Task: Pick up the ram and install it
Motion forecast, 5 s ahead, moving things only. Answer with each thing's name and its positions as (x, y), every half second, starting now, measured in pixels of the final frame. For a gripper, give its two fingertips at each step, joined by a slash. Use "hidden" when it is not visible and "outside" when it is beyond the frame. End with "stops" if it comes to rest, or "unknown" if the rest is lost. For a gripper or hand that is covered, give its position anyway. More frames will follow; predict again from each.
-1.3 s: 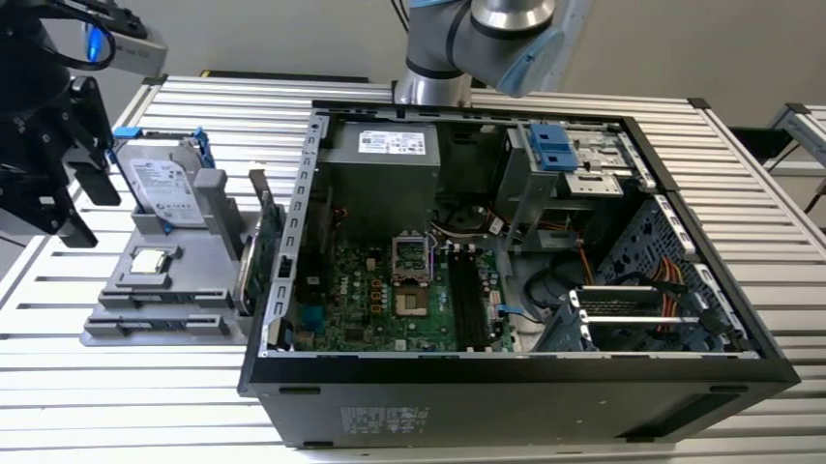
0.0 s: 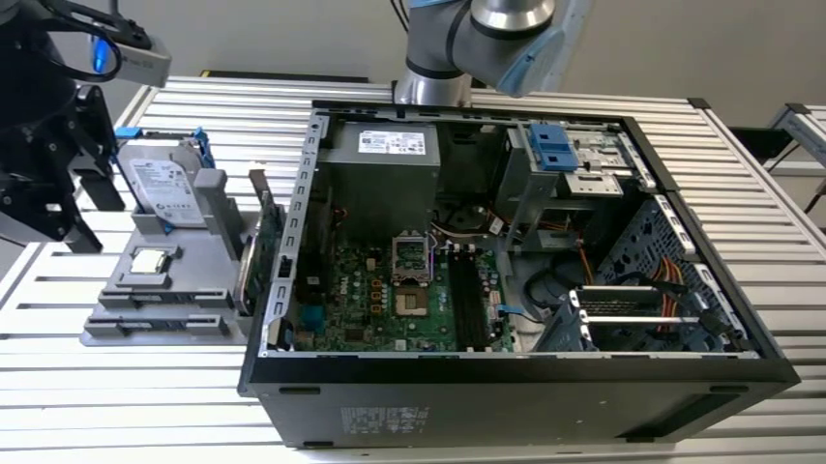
gripper: (116, 185)/(74, 260) (118, 188)/(77, 263) (119, 190)/(79, 265) (120, 193)/(81, 267) (121, 196)/(83, 271) (123, 199)/(84, 274) (124, 201)/(86, 276) (125, 204)/(88, 279) (127, 207)/(90, 281) stops

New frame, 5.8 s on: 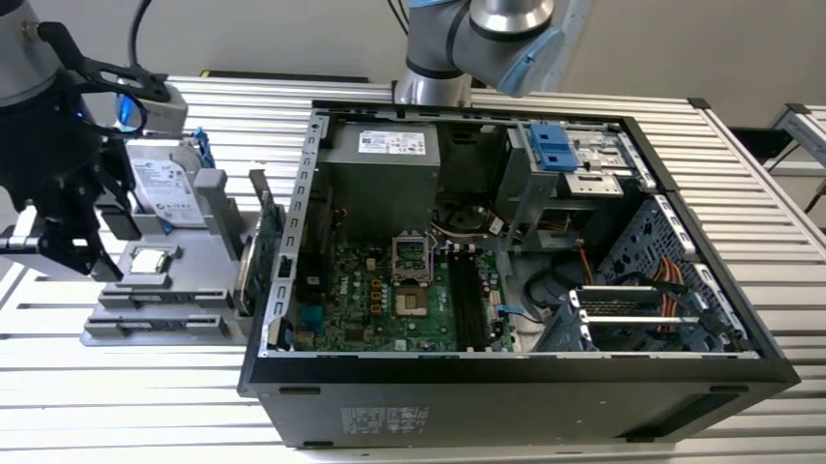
gripper: (132, 215)/(97, 289) (134, 218)/(100, 292) (136, 221)/(102, 295) (137, 224)/(104, 297) (139, 227)/(107, 300) (141, 230)/(109, 303) (143, 233)/(111, 305) (145, 236)/(114, 308) (146, 239)/(116, 311) stops

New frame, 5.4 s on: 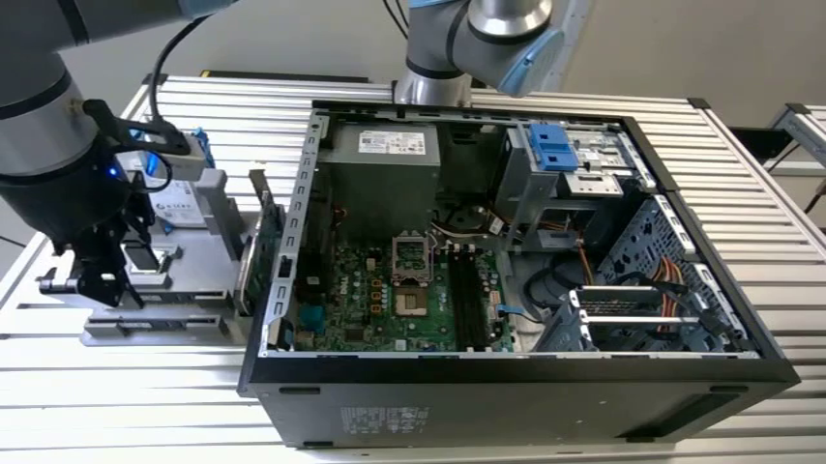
gripper: (151, 246)/(122, 318) (152, 249)/(124, 320) (154, 253)/(126, 324) (155, 256)/(128, 327) (156, 262)/(128, 333) (155, 269)/(128, 342) (156, 275)/(130, 348) (158, 279)/(133, 351) (158, 281)/(135, 353) stops

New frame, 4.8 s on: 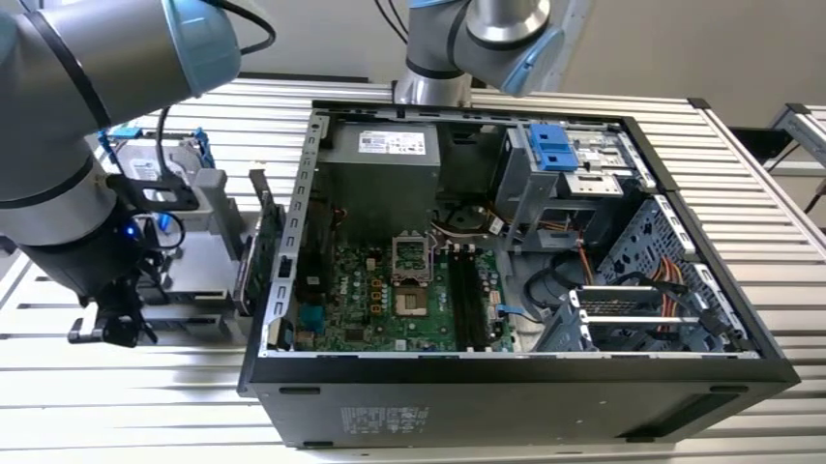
gripper: (160, 284)/(138, 355) (162, 285)/(140, 356) (164, 284)/(142, 354) (165, 285)/(143, 354) (165, 286)/(143, 356) (166, 287)/(143, 357) (166, 288)/(143, 357) (166, 287)/(144, 357) (160, 326)/(160, 326) stops

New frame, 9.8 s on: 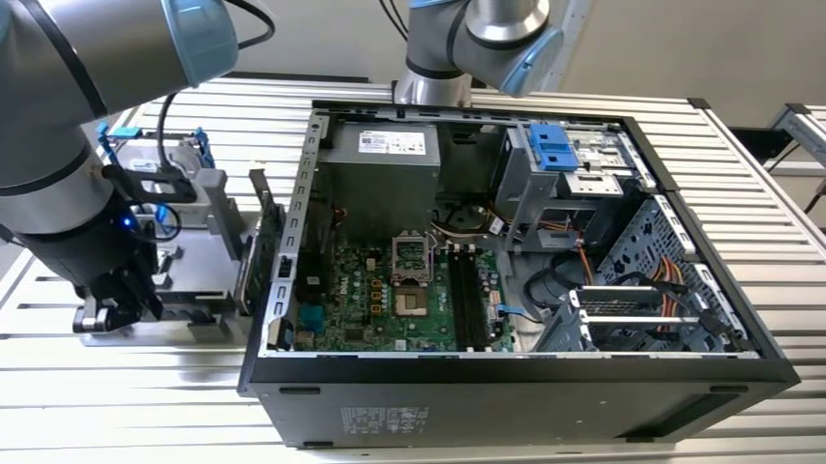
RAM stick: (145, 313) (144, 312) (143, 312) (142, 311) (142, 311) (140, 310) (139, 309) (137, 307) (135, 305) stops

